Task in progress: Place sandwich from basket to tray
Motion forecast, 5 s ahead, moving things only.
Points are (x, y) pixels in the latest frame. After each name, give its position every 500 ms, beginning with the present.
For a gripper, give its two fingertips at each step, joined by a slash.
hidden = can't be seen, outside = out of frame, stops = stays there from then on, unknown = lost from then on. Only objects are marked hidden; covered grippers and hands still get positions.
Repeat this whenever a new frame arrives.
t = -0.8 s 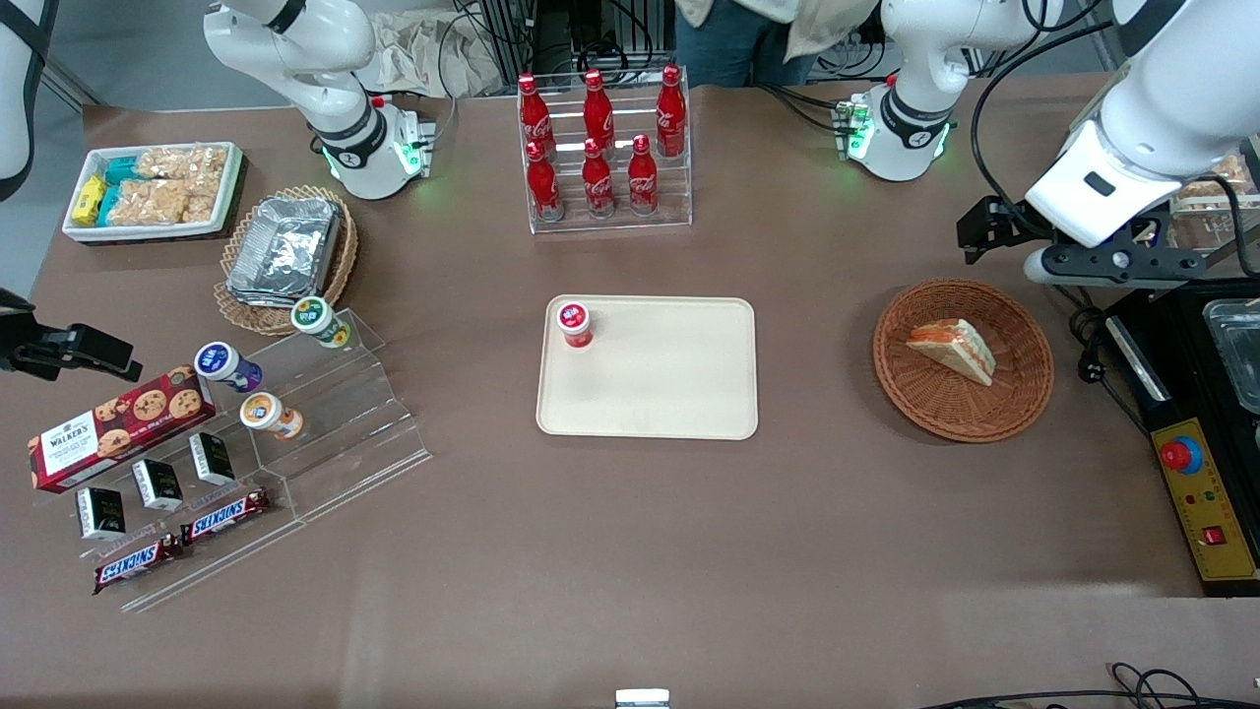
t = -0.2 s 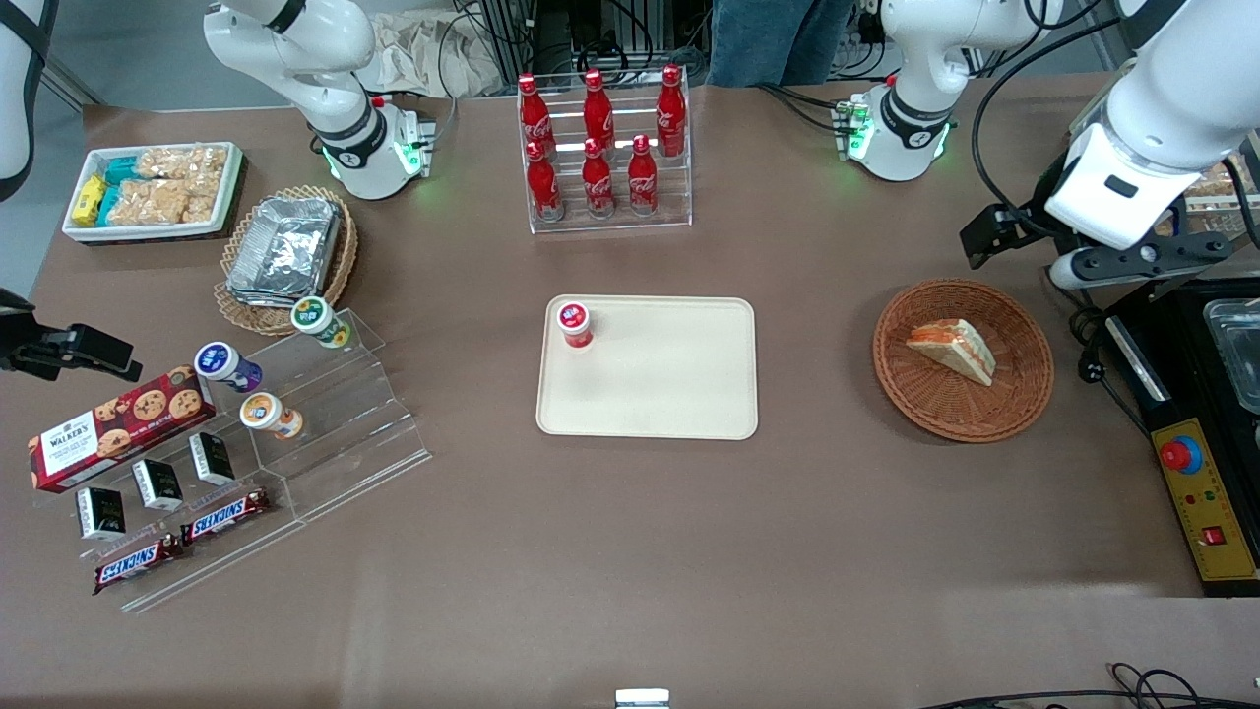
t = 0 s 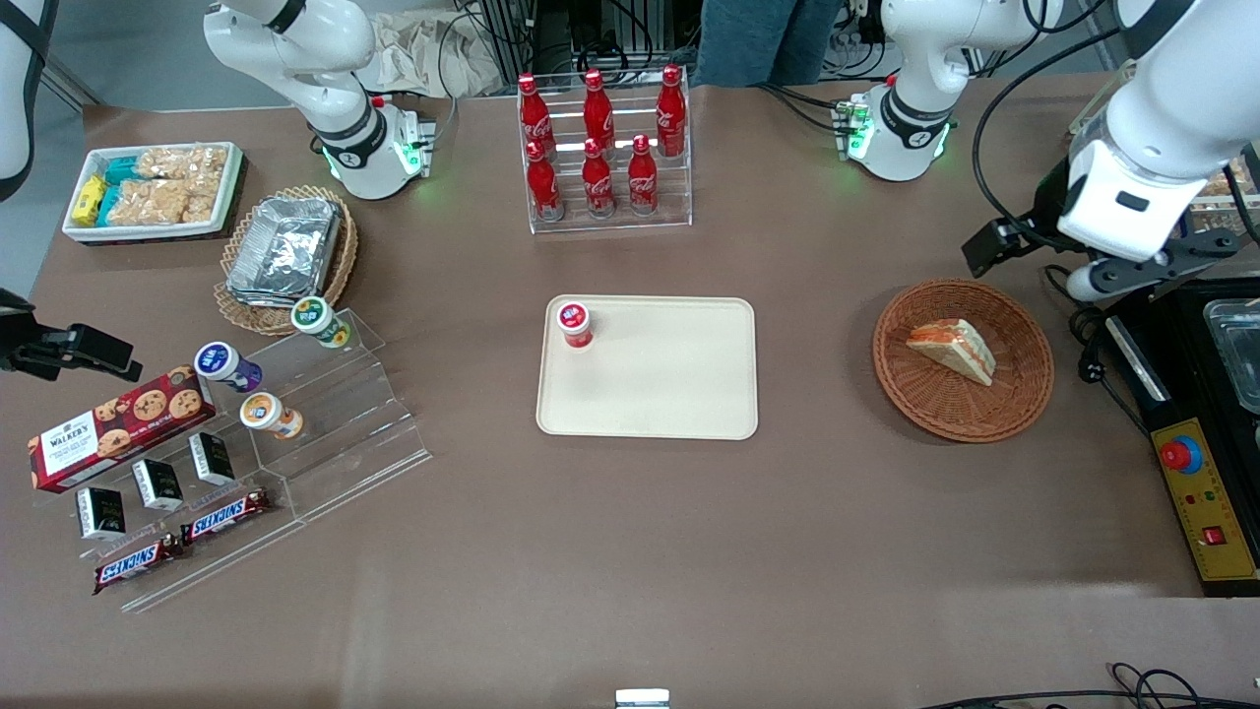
gripper: (977, 272)/(1050, 249) (1027, 302)/(1071, 249) (998, 338)/(1027, 290) (951, 377)/(977, 332) (936, 366)/(962, 322) (956, 371)/(981, 326) (981, 334)/(1007, 286) (956, 350)/(979, 306) (950, 361)/(969, 322) (954, 357)/(962, 340) (943, 320)/(950, 311)

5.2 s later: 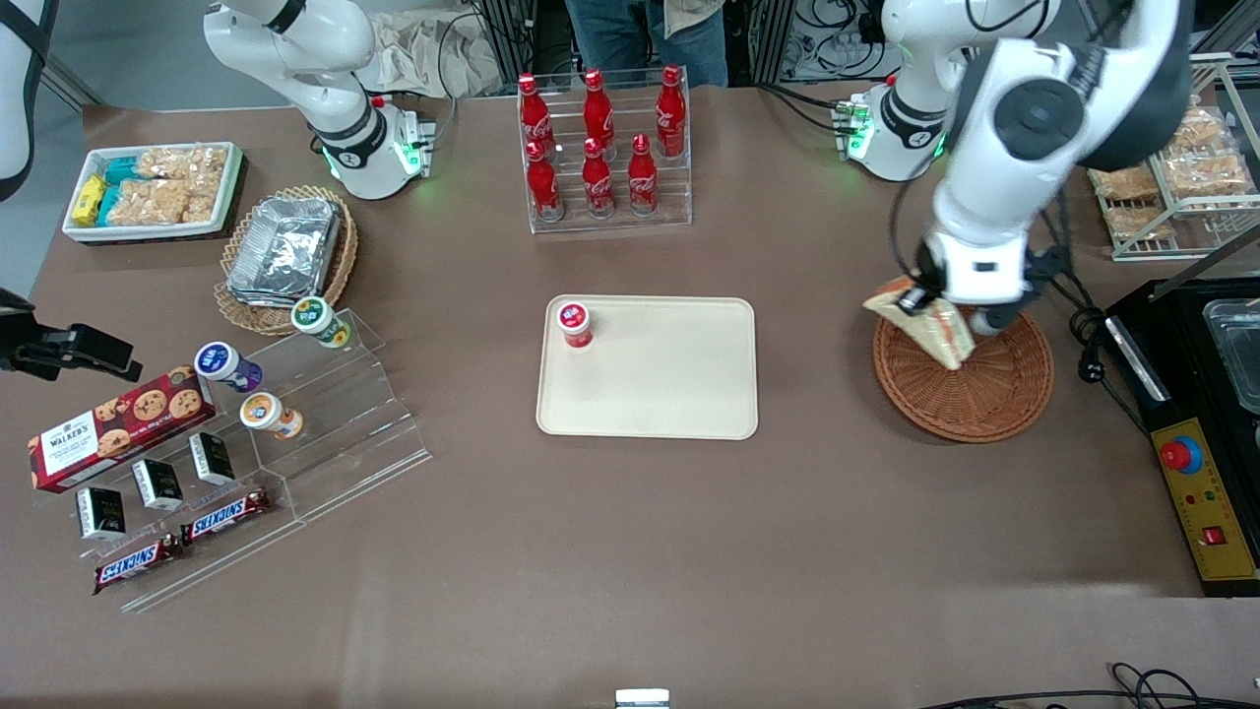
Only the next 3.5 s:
wrapped triangular sandwich: (925, 323) (786, 319) (766, 326) (748, 334) (736, 339) stops
gripper: (913, 311)/(923, 302) (774, 289)/(786, 285) (724, 306)/(736, 306) (722, 306)/(732, 306) (729, 322)/(740, 322) (720, 333)/(757, 333) (734, 335)/(801, 319) (855, 281)/(934, 275)

